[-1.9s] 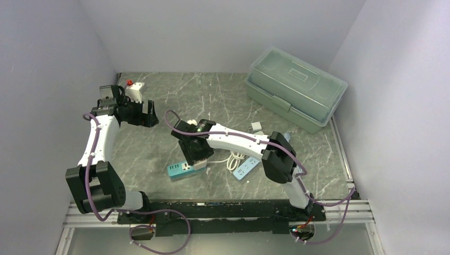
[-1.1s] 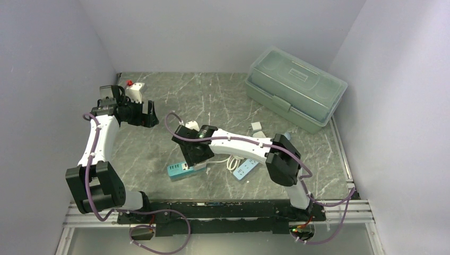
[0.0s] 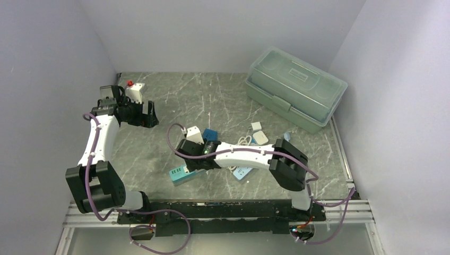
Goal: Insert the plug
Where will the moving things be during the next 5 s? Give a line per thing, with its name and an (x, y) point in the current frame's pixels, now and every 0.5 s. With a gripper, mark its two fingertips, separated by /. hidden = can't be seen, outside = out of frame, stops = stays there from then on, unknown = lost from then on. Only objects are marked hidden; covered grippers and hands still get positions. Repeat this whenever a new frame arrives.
robot's left gripper: (141, 118)/(158, 122) (139, 117)/(156, 121) (136, 115)/(154, 119) (135, 114)/(153, 118) (134, 114)/(153, 118) (138, 114)/(155, 119) (179, 141)/(188, 150) (192, 151)/(196, 159) (198, 155)/(200, 160) (196, 153)/(198, 165) (189, 164)/(191, 174)
robot's right gripper: (194, 164)/(206, 159) (195, 164)/(207, 159) (195, 164)/(207, 159) (192, 166)/(208, 160) (196, 172)/(215, 163) (202, 169)/(211, 164) (206, 163)/(214, 159) (204, 163)/(210, 161) (205, 163)/(209, 161) (205, 163)/(208, 162) (206, 159)/(209, 158)

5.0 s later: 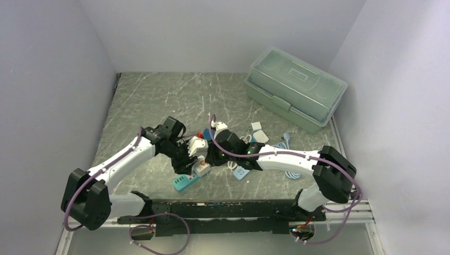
robot's left gripper: (190, 163)/(191, 173) (193, 159)/(195, 166) (195, 159)/(196, 164) (198, 157)/(199, 162) (201, 156)/(201, 160) (200, 157)/(200, 161) (200, 159)/(199, 161) (199, 154)/(199, 160) (187, 148)/(190, 169) (197, 156)/(202, 174) (200, 160)/(203, 173)
robot's right gripper: (206, 159)/(209, 158) (205, 159)/(209, 158) (205, 159)/(208, 158) (204, 159)/(206, 158) (206, 159)/(207, 159) (205, 159)/(206, 159) (206, 162)/(207, 161) (204, 161)/(206, 160) (205, 167)/(219, 162) (228, 145)/(245, 143) (233, 145)/(250, 144)

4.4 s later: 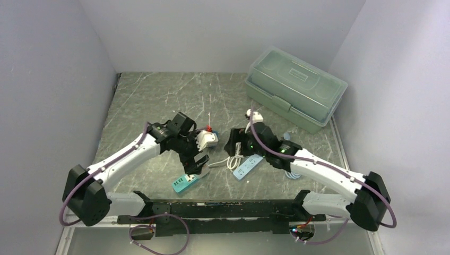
blue cube plug: (209, 137) (209, 137) (209, 137) (209, 138) (209, 139) (209, 139) (208, 130) (205, 123) (204, 129) (203, 130) (202, 141)
robot's left gripper: (196, 155)/(201, 173) (200, 160)/(204, 174) (195, 157)/(199, 176) (184, 139)/(194, 158) (174, 132)/(189, 149) (173, 131)/(188, 148) (174, 131)/(189, 148) (182, 128)/(194, 148) (186, 121)/(195, 146) (195, 120)/(202, 144) (200, 125)/(203, 142)
robot's right gripper: (225, 147)/(242, 145) (233, 145)/(250, 144) (229, 147)/(247, 145) (205, 129)/(224, 128) (201, 135)/(220, 134) (201, 137)/(220, 136) (205, 135)/(218, 133) (202, 124)/(213, 117) (201, 130)/(210, 123) (196, 130)/(206, 124) (197, 134)/(207, 127)

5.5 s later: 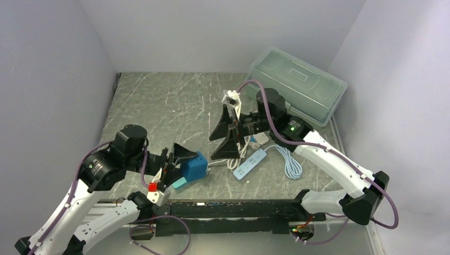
white cube plug: hidden hidden hidden hidden (199, 165) (199, 165) (199, 165) (199, 165) (198, 166) (194, 167) (190, 167)
blue cube plug: (195, 168) (195, 169) (194, 171) (201, 165) (216, 149) hidden (258, 154) (253, 154) (245, 153) (238, 152) (242, 147)
light blue power strip: (250, 165) (250, 165) (250, 165) (250, 165) (250, 165) (250, 165) (250, 165) (250, 165) (245, 165) (240, 166) (236, 166)
white coiled cord: (238, 153) (238, 153) (238, 153) (238, 153) (238, 153) (238, 153) (238, 153) (238, 153) (235, 153) (229, 155) (226, 155)
light blue coiled cord: (290, 162) (290, 162) (290, 162) (290, 162) (290, 162) (290, 162) (290, 162) (290, 162) (288, 162) (284, 161) (280, 161)
robot's left gripper: (197, 156)/(191, 171) (201, 161)/(192, 172) (199, 163)/(191, 172) (200, 163)/(192, 172) (198, 156)/(188, 170) (187, 143)/(183, 166) (192, 135)/(193, 158) (192, 135)/(197, 157) (193, 134)/(198, 156) (192, 132)/(197, 154) (201, 131)/(206, 152)
robot's right gripper: (211, 156)/(209, 139) (203, 174)/(198, 154) (200, 177)/(196, 154) (195, 178)/(193, 164) (212, 155)/(219, 144) (246, 152)/(259, 147) (252, 152)/(265, 148) (249, 155)/(262, 151) (240, 154)/(253, 152) (222, 154)/(234, 152) (237, 144)/(250, 142)

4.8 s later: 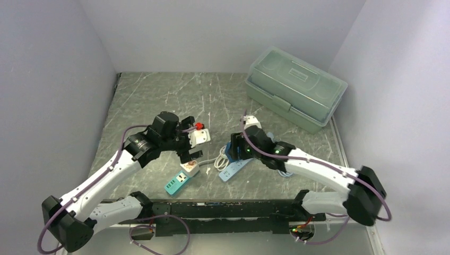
blue cube plug: (234, 151) (258, 140) (266, 138) (261, 141) (266, 140) (279, 134) (286, 130) (282, 132) (275, 135) (255, 144) hidden
white coiled cord: (226, 156) (227, 154) (226, 154) (215, 147) (210, 144) stops
light blue coiled cord: (280, 161) (280, 161) (280, 161) (280, 161) (280, 161) (280, 161) (280, 161) (282, 165) (285, 173) stops
robot's left gripper: (194, 131)/(199, 153) (218, 127)/(224, 144) (232, 138)/(236, 148) (214, 128)/(217, 135) (228, 121)/(236, 139) (231, 149)/(237, 166) (235, 159)/(240, 174) (232, 163)/(231, 173) (233, 153)/(234, 172) (198, 101)/(212, 117) (167, 118)/(182, 133)
robot's right gripper: (229, 151)/(242, 148) (255, 140)/(268, 141) (264, 138)/(278, 140) (261, 142)/(275, 144) (264, 140)/(277, 142) (281, 129)/(295, 134) (283, 129)/(297, 133) (280, 130)/(294, 134) (272, 134)/(286, 136) (254, 142)/(267, 142) (233, 157)/(248, 155)

